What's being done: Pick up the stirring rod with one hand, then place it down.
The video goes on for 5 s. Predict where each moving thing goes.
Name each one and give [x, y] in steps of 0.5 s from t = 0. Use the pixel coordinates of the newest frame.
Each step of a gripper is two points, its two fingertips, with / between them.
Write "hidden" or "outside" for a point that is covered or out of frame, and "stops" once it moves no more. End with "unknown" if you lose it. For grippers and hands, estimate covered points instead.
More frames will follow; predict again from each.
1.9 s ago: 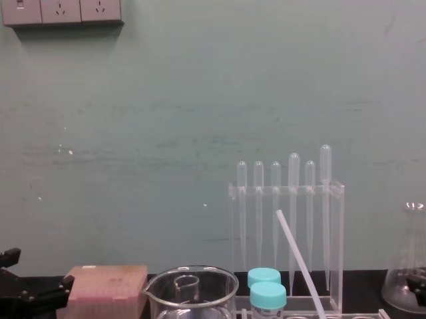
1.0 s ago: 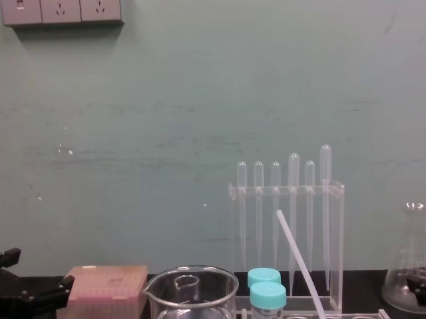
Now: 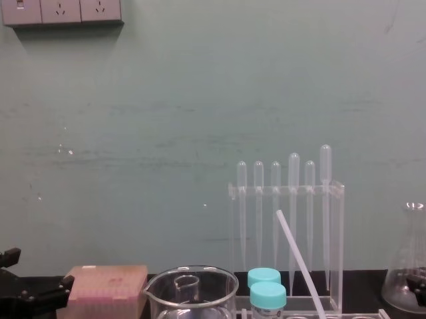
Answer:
white plastic stirring rod: [318, 306] [318, 306] [318, 306] [318, 306] [318, 306] [318, 306] [320, 298] [326, 275] [331, 253] [346, 163] [362, 111]
right black gripper: [409, 281]/[425, 270] [375, 252]/[409, 242] [320, 230]/[362, 221] [274, 239]/[316, 229] [262, 248]/[305, 237] [264, 248]/[300, 239] [273, 237]/[300, 230] [287, 213]/[306, 208] [301, 189]/[312, 186] [330, 102]/[339, 102] [351, 51]/[361, 52]

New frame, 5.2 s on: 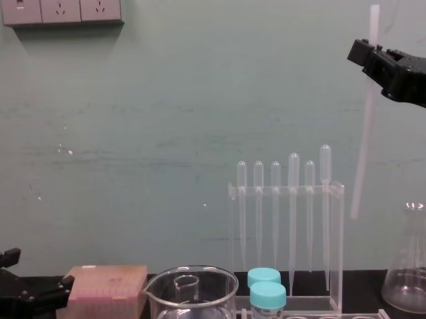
white plastic stirring rod: [367, 112] [367, 116] [366, 120] [365, 125] [362, 129] [360, 133] [357, 136] [355, 153] [352, 219] [340, 240] [329, 262]
right black gripper: [355, 51]/[364, 52] [353, 56]/[363, 56] [351, 59]/[361, 59] [349, 64]/[359, 64] [346, 69]/[356, 69] [344, 73]/[353, 73] [341, 78]/[351, 77] [338, 93]/[347, 92] [332, 157]/[341, 156] [320, 176]/[328, 174] [308, 198]/[317, 196]

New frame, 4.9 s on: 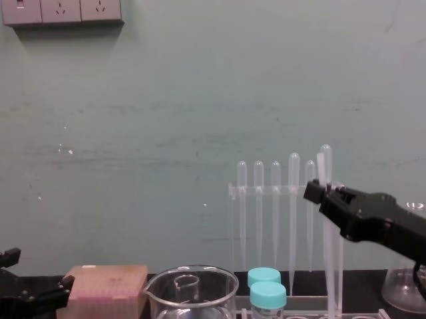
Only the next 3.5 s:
white plastic stirring rod: [329, 256] [329, 288] [331, 297] [318, 301] [315, 306] stops
right black gripper: [310, 191]/[317, 189] [304, 226]/[313, 223] [304, 236]/[311, 233] [294, 238]/[313, 226] [309, 239]/[344, 223] [370, 257]/[402, 243] [415, 285]/[425, 272] [415, 283]/[425, 270]

